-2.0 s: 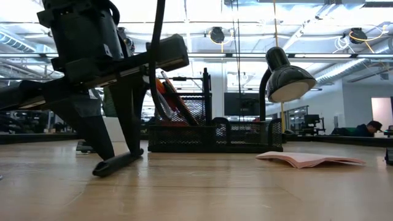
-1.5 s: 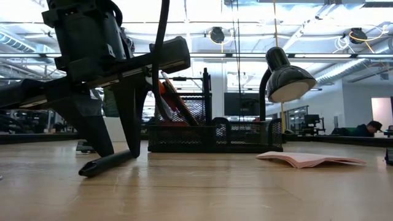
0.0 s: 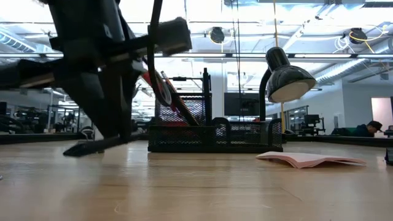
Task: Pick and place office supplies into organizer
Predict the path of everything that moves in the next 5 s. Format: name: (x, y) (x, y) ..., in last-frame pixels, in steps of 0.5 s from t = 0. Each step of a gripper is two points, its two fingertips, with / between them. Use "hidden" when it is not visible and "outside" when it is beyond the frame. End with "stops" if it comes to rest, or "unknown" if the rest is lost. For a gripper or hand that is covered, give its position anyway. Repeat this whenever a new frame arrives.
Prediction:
black pen: (103, 144) (126, 69) (166, 15) (206, 1) hidden (208, 1) (207, 1) (204, 5) (201, 17) (200, 33) (202, 36)
left gripper: (114, 141)/(125, 142) (137, 78)/(148, 78) (151, 41)/(162, 41) outside outside outside outside outside (200, 11)/(206, 11) (199, 29)/(204, 27) (201, 33)/(206, 31)

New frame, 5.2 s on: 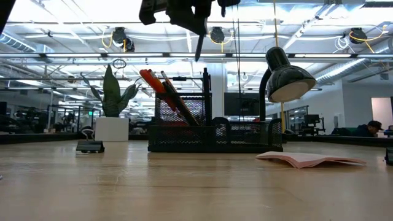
black pen: (202, 37) (203, 48) (204, 57) (205, 66) (206, 74) (204, 76) (203, 79) (204, 82) (205, 83) (203, 89) (200, 98)
yellow pencil: (182, 106) (182, 106) (182, 106) (182, 106) (182, 106) (182, 106) (182, 105) (182, 97) (182, 93) stops
left gripper: (201, 34)/(206, 33) (202, 45)/(208, 44) (203, 53)/(209, 52) (204, 62)/(210, 61) (205, 69)/(210, 69) (203, 72)/(209, 71) (201, 74)/(207, 74) (203, 76)/(210, 76) (204, 78)/(212, 78) (204, 73)/(213, 74) (205, 66)/(216, 66)

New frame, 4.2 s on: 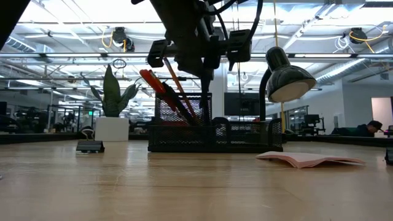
black pen: (205, 83) (202, 93) (199, 102) (196, 111) stops
left gripper: (204, 78)/(212, 79) (205, 70)/(214, 71) (206, 62)/(217, 63) (206, 55)/(219, 55) outside outside outside outside outside outside outside

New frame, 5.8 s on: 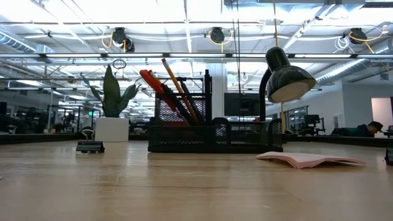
right gripper: outside outside outside outside (374, 27)/(379, 28) (357, 44)/(362, 45) (356, 65)/(362, 66) (349, 100)/(365, 102) (341, 139)/(372, 143) (346, 150)/(375, 156) (340, 151)/(368, 158)

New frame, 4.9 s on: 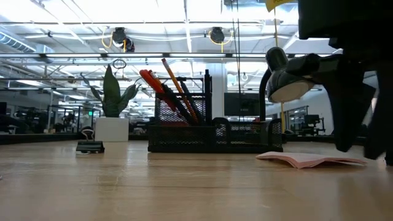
pink sticky notes: (307, 159) (307, 159) (308, 160) (308, 160) (305, 160) (297, 158) (292, 157) (289, 156) stops
right gripper: (342, 151)/(370, 158) (332, 150)/(357, 157) (332, 161)/(358, 169) (333, 162)/(357, 170) (328, 161)/(352, 170) (319, 156)/(339, 166) (310, 152)/(327, 162) (302, 149)/(318, 159) (301, 149)/(316, 158) (299, 149)/(314, 158) (301, 153)/(316, 162)

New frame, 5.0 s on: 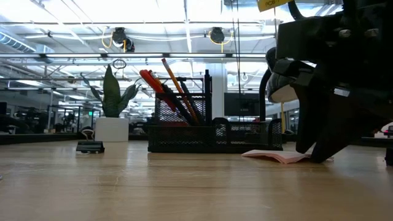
pink sticky notes: (287, 156) (287, 156) (287, 157) (287, 156) (286, 142) (303, 94) (297, 48) (282, 14) (257, 22) (238, 25) (233, 26)
right gripper: (301, 153)/(316, 162) (302, 154)/(311, 162) (304, 158)/(309, 161) (305, 158)/(309, 161) (303, 133)/(306, 135) (321, 70)/(325, 73) outside outside outside (243, 10)/(246, 12) (238, 12)/(240, 13)

